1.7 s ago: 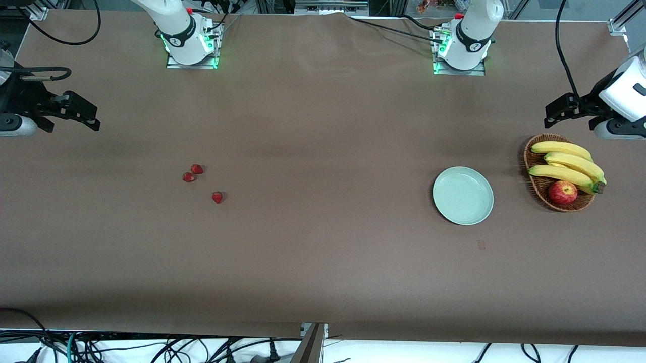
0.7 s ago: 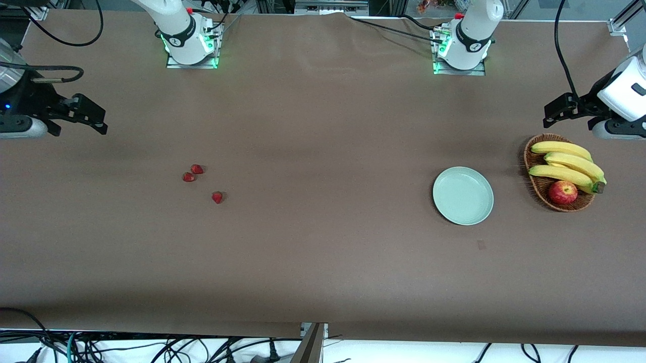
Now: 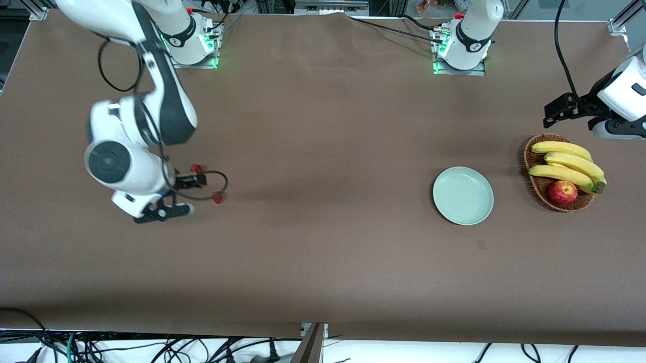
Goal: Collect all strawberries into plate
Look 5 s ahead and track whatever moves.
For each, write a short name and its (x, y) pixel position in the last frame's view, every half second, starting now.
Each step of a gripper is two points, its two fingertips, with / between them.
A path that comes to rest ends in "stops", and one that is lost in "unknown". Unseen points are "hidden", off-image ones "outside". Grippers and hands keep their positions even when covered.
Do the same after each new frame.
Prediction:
red strawberry: (217, 198) hidden hidden (229, 201) (268, 197) (339, 188) (375, 183) (377, 183) stops
robot's left gripper: (548, 123)/(590, 124) (548, 123)/(590, 124) (548, 123)/(590, 124) (548, 123)/(590, 124) (548, 122)/(590, 124) (548, 123)/(590, 124) (548, 123)/(590, 124) (547, 124)/(589, 126) (535, 124)/(575, 126) (482, 143)/(515, 148) (398, 167)/(426, 174)
robot's right gripper: (168, 190)/(199, 185) (196, 203)/(223, 200) (204, 199)/(227, 197) (214, 198)/(223, 197) (261, 199)/(270, 198) (342, 190)/(351, 190) (366, 183)/(382, 184) (294, 192)/(323, 194) (210, 182)/(238, 183) (188, 162)/(213, 166) (184, 168)/(206, 172)

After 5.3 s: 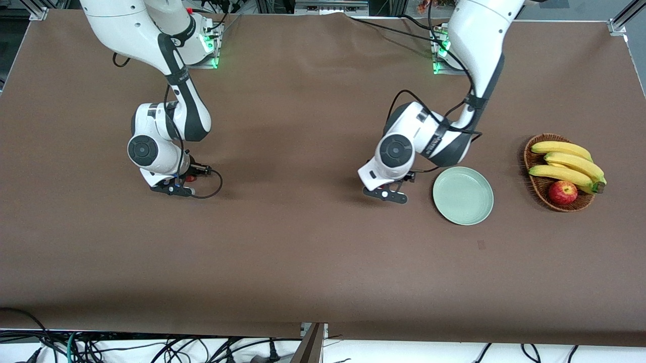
robot's left gripper: (376, 171)/(403, 177) (371, 181)/(395, 188) (375, 180)/(383, 182) (416, 179)/(425, 182) (462, 184)/(471, 189) (463, 181)/(475, 189) (428, 173)/(453, 189) (371, 166)/(399, 169) (361, 175)/(386, 180) (361, 175)/(377, 178) (377, 173)/(386, 175)
robot's right gripper: (189, 169)/(206, 172) (197, 169)/(208, 171) (244, 180)/(254, 182) (309, 184)/(319, 187) (345, 177)/(363, 185) (274, 185)/(299, 192) (180, 184)/(205, 184) (168, 181)/(192, 181) (181, 180)/(201, 180) (186, 181)/(197, 180) (227, 195)/(238, 194)

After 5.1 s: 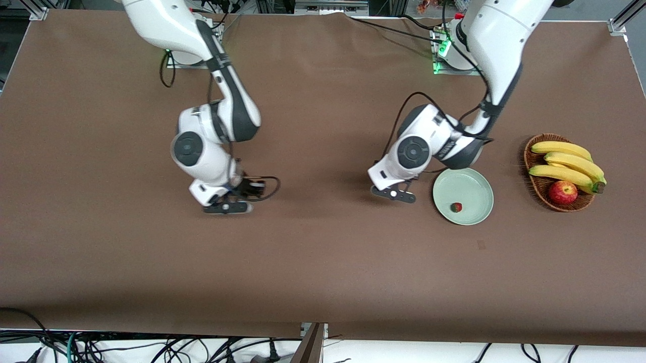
red strawberry: hidden hidden hidden (407, 194) (408, 207) hidden hidden hidden hidden hidden (473, 210)
robot's left gripper: (388, 172)/(398, 174) (446, 178)/(454, 183) (449, 174)/(465, 186) (419, 167)/(443, 181) (397, 179)/(421, 193) (393, 194)/(415, 211) (395, 195)/(414, 210) (409, 204)/(417, 211) (448, 191)/(457, 198) (474, 189)/(487, 203) (472, 183)/(496, 206)
robot's right gripper: (246, 196)/(257, 196) (332, 193)/(342, 196) (326, 189)/(349, 196) (273, 181)/(303, 187) (217, 161)/(251, 164) (163, 149)/(198, 150) (115, 120)/(152, 117) (101, 118)/(139, 116) (87, 125)/(126, 124) (87, 130)/(126, 129) (88, 131)/(127, 130)

